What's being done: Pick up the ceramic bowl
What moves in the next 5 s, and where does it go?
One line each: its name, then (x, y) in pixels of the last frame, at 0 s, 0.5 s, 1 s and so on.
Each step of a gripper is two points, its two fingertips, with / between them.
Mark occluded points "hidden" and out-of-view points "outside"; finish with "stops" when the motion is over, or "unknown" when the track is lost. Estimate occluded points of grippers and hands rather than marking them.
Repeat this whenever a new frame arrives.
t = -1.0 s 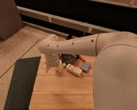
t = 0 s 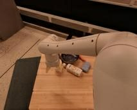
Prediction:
robot's right gripper: (48, 72)/(61, 71) (48, 72)/(61, 71) (48, 72)/(61, 71) (50, 66)/(63, 65) (60, 52)/(73, 51) (63, 50)/(75, 50) (69, 46)/(80, 47) (71, 49)/(81, 52) (72, 54)/(82, 56) (71, 56)/(81, 58) (72, 60)/(80, 61)

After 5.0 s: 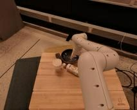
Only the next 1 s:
black ceramic bowl: (70, 56) (68, 56) (70, 54)
robot's right gripper: (72, 60)/(80, 61) (76, 59)/(77, 59) (78, 52)/(79, 52)

